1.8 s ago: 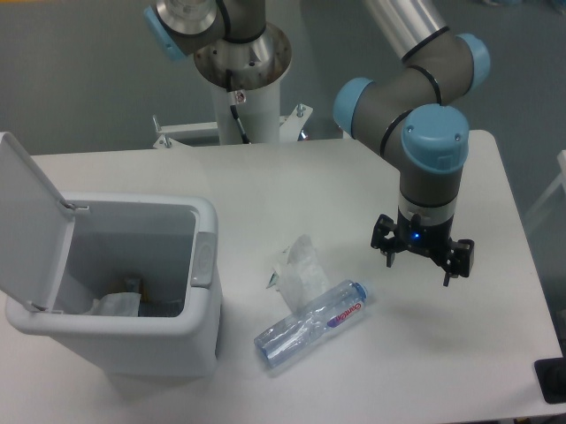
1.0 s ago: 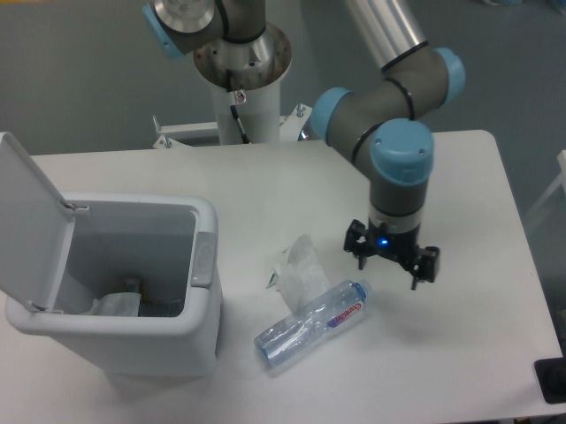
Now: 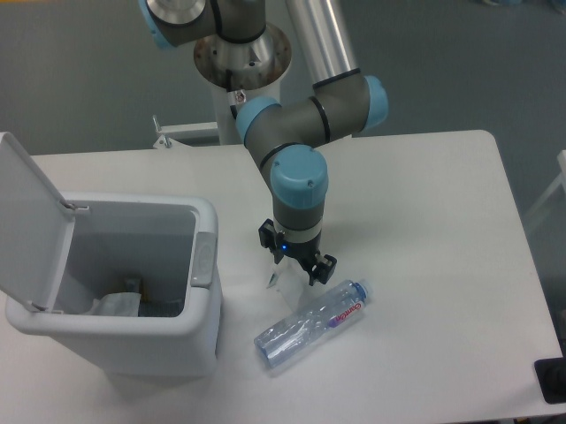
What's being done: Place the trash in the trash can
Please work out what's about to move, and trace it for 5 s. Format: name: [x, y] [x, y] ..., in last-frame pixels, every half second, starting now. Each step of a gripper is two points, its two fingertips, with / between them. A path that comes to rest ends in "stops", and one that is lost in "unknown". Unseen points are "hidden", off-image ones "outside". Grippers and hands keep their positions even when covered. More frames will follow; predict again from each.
white plastic wrapper: [299, 274] [298, 288] [299, 297] [322, 305] [310, 300] [208, 279] [152, 273] [152, 284] [152, 294] stops
clear plastic bottle: [312, 324] [314, 330] [322, 343] stops
black two-finger gripper: [277, 263]/[311, 284] [282, 279]/[288, 283] [283, 280]/[288, 283] [306, 282]/[312, 284] [293, 270]/[300, 272] [187, 251]/[194, 253] [161, 260]/[182, 265] [218, 293]/[265, 303] [275, 327]/[348, 341] [286, 339]/[357, 358] [285, 345]/[345, 369]

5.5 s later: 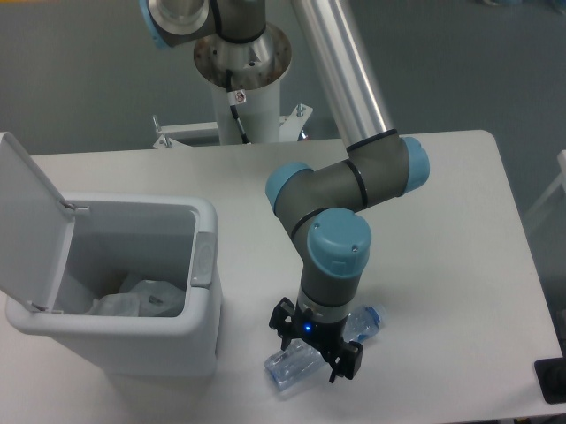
clear plastic bottle: [324, 346] [324, 346] [324, 346] [323, 344] [326, 339] [348, 342] [350, 346] [287, 305] [176, 281] [115, 272] [173, 272]
black two-finger gripper: [284, 351]/[333, 381] [273, 349]/[318, 382] [260, 351]/[303, 385] [261, 359]/[297, 388] [273, 367]/[301, 388] [301, 375]/[330, 393] [314, 374]/[354, 392] [244, 325]/[295, 350] [123, 295]/[174, 325] [63, 277]/[120, 315] [144, 267]/[228, 318]

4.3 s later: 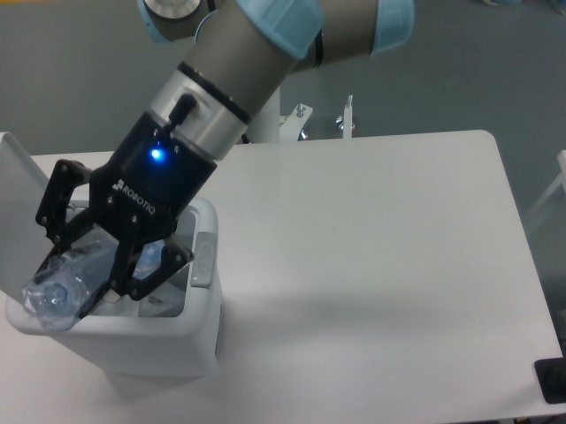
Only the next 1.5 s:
clear plastic bottle: [96, 272] [154, 272] [180, 272] [180, 272]
black two-finger gripper: [36, 281]/[85, 314] [117, 271]/[192, 317] [273, 292]/[356, 324] [394, 307]/[467, 323]

